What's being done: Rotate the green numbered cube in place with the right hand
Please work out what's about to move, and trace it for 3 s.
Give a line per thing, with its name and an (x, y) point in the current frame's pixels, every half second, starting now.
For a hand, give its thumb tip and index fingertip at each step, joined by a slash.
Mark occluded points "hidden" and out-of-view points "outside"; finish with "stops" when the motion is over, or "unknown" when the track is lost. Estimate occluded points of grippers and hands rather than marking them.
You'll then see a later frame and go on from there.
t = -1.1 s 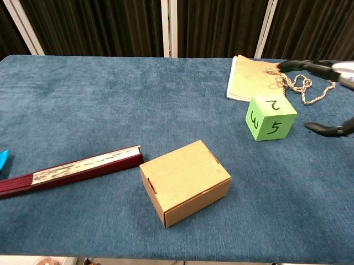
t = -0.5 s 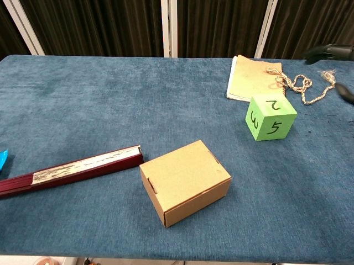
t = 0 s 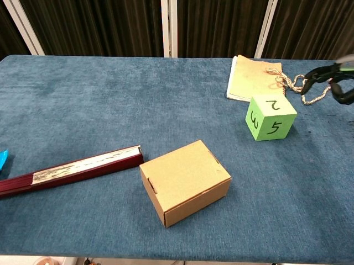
green numbered cube: (270, 116) (269, 116) (248, 117) (236, 120) (234, 125) stops
right robot hand: (332, 83)/(302, 93) (305, 91)/(282, 98) (267, 87)/(244, 96) (236, 89)/(217, 107) (222, 93)/(216, 121) (234, 99)/(214, 82) outside

